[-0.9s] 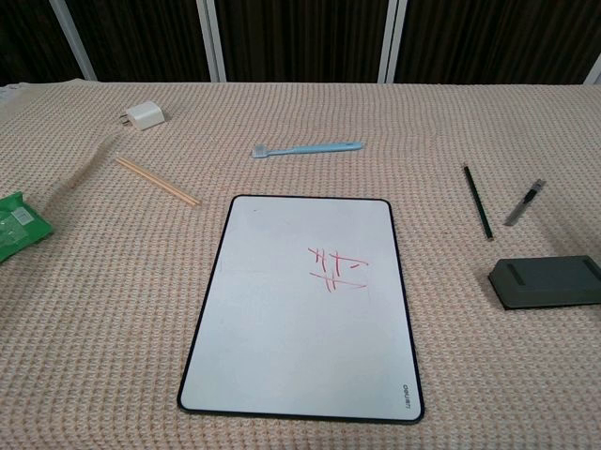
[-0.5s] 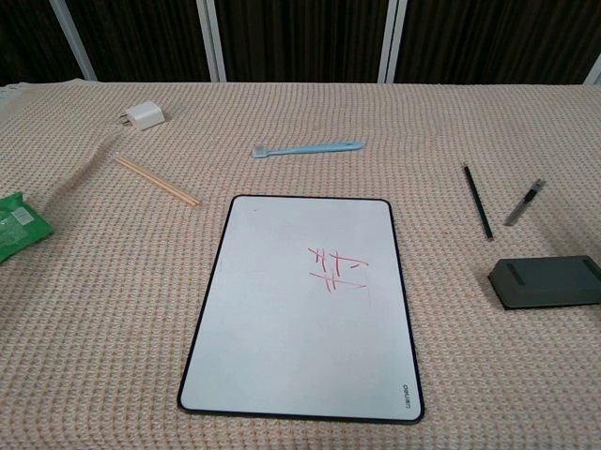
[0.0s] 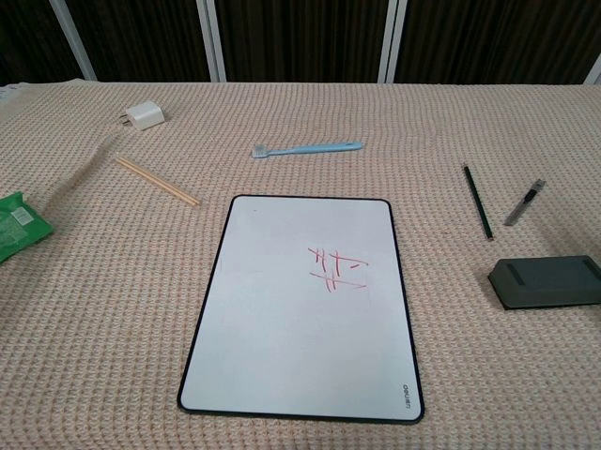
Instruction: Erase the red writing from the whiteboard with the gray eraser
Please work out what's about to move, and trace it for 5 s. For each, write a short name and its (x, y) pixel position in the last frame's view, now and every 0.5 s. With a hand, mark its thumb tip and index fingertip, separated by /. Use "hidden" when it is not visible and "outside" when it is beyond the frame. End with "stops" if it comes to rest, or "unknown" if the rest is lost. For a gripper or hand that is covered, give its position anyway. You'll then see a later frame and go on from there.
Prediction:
gray eraser: (549, 282) (549, 282) (549, 282) (549, 282) (547, 281) (517, 269) (425, 233) (357, 228) (337, 244) (354, 283) (356, 281)
robot hand: outside outside (599, 267)/(576, 206) (573, 289)/(537, 234) (550, 300)/(513, 255) (515, 287)/(486, 248) (421, 248)/(397, 214) (349, 242)/(330, 209) (329, 260)/(311, 225) (351, 304)/(327, 265) (351, 303)/(327, 264)

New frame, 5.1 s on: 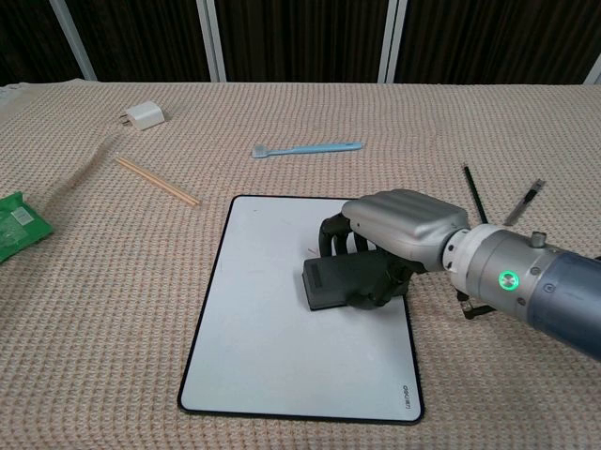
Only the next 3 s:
gray eraser: (355, 278) (335, 226) (405, 197) (474, 233) (497, 250) stops
robot hand: (349, 300)/(326, 261) (324, 243)/(313, 208) (392, 212)/(381, 180) (465, 250)/(444, 215) (501, 279)/(454, 211) (569, 206)/(515, 96) outside

